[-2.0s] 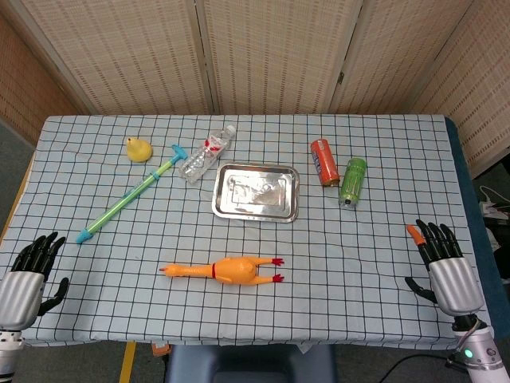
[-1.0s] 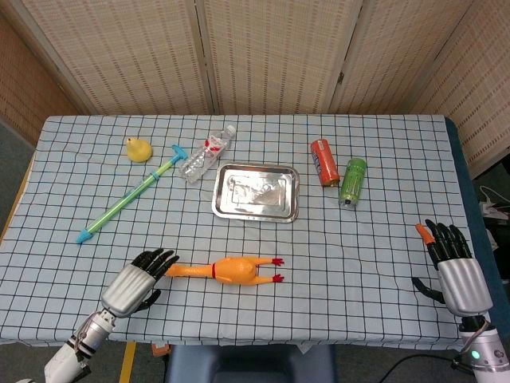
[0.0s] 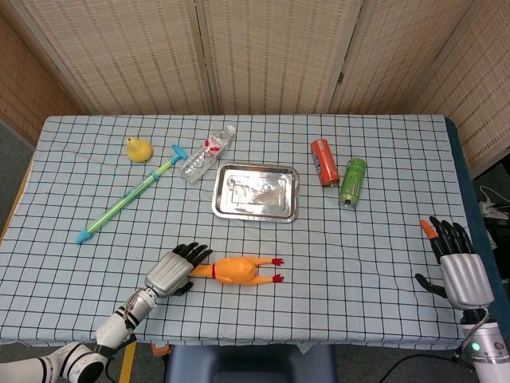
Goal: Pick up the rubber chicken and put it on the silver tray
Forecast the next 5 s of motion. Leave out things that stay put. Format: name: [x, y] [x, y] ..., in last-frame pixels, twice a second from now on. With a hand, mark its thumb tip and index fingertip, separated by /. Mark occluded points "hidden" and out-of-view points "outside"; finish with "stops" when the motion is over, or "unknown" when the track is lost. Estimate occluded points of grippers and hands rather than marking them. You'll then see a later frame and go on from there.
orange rubber chicken: [228, 271] [228, 271] [230, 275] [233, 273] [236, 279] [236, 275] [237, 273] [241, 271] [241, 272] [241, 267] [245, 277]
left robot hand: [191, 283]/[211, 251] [196, 276]/[206, 262] [197, 278]/[207, 266] [197, 278]/[206, 267] [199, 283]/[209, 271] [200, 280]/[209, 268] [203, 278]/[211, 266] [207, 278]/[215, 266] [209, 278]/[217, 266] [209, 276]/[216, 263] [207, 282]/[214, 270]
right robot hand: [416, 275]/[422, 221] [419, 274]/[423, 220] [419, 276]/[423, 223] [412, 279]/[414, 226] [349, 289]/[343, 232] [303, 289]/[292, 233] [278, 289]/[263, 239] [268, 286]/[251, 247] [265, 286]/[247, 255] [265, 279]/[248, 249] [272, 293]/[252, 242]

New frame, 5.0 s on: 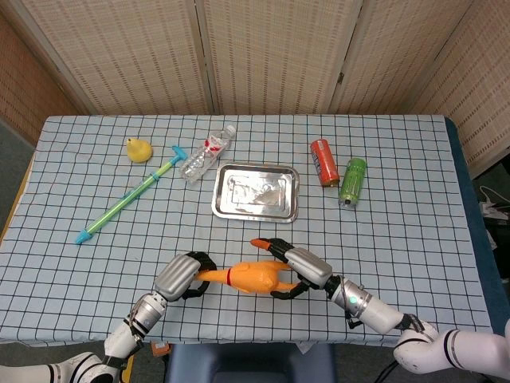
orange rubber chicken: [245, 277] [249, 284] [245, 276] [246, 277] [243, 267] [247, 243] [248, 203] [254, 188] [258, 183] [254, 182] [252, 181]
left robot hand: [207, 282]/[214, 270] [212, 287]/[220, 274] [211, 284]/[218, 271] [210, 283]/[218, 270] [207, 274]/[214, 261] [211, 250]/[218, 237] [214, 215]/[220, 200] [226, 205]/[233, 181] [234, 212]/[243, 176] [224, 230]/[237, 192] [152, 259]/[159, 219]
right robot hand: [272, 293]/[252, 242] [275, 302]/[250, 254] [271, 288]/[255, 258] [272, 289]/[258, 264] [294, 292]/[274, 241] [346, 300]/[332, 244] [376, 290]/[370, 234] [381, 288]/[376, 232] [382, 289]/[377, 233] [388, 288]/[384, 232] [409, 289]/[413, 232]

